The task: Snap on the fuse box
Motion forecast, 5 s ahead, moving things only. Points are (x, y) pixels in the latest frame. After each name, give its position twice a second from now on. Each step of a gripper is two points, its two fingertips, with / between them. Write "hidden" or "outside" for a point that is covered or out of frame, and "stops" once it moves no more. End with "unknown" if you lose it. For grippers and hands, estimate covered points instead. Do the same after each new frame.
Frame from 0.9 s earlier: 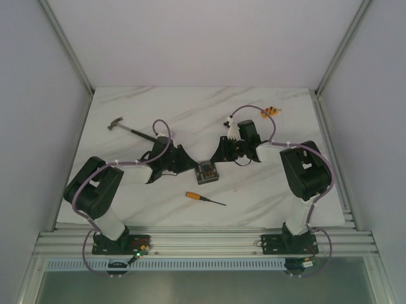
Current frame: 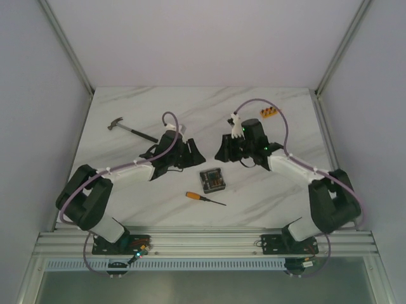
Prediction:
black fuse box with clear lid: (213, 181) (211, 178) (204, 170) (197, 163) (196, 163) (197, 163) (199, 163) (199, 166) stops
left gripper: (206, 161)/(203, 158) (210, 165)/(207, 162) (202, 168)/(199, 165) (196, 170)/(192, 165) (194, 170)/(191, 166) (193, 170)/(190, 167) (199, 172)/(195, 168) (208, 177)/(202, 170) (190, 171)/(188, 169) stops
right gripper: (215, 159)/(216, 156) (222, 186)/(224, 181) (212, 179)/(214, 174) (207, 162)/(209, 158) (205, 164)/(207, 160) (204, 164)/(207, 160) (206, 159)/(208, 156) (206, 156)/(209, 152) (208, 172)/(211, 169) (205, 175)/(208, 172) (206, 175)/(208, 171)

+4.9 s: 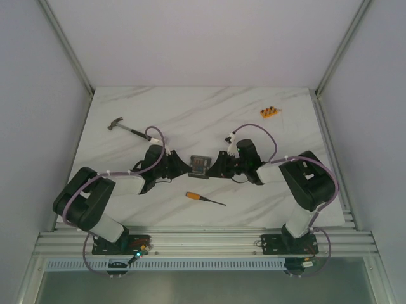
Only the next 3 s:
left gripper: (192, 170)/(190, 167) (194, 167)/(192, 164) (195, 174)/(189, 168) (160, 159)/(144, 144) (117, 145)/(88, 168) (124, 142)/(92, 158) (136, 144)/(103, 149)
right gripper: (206, 175)/(208, 172) (206, 174)/(209, 169) (214, 169)/(219, 166) (250, 163)/(278, 164) (267, 162)/(299, 169) (271, 162)/(304, 167) (270, 160)/(304, 166)

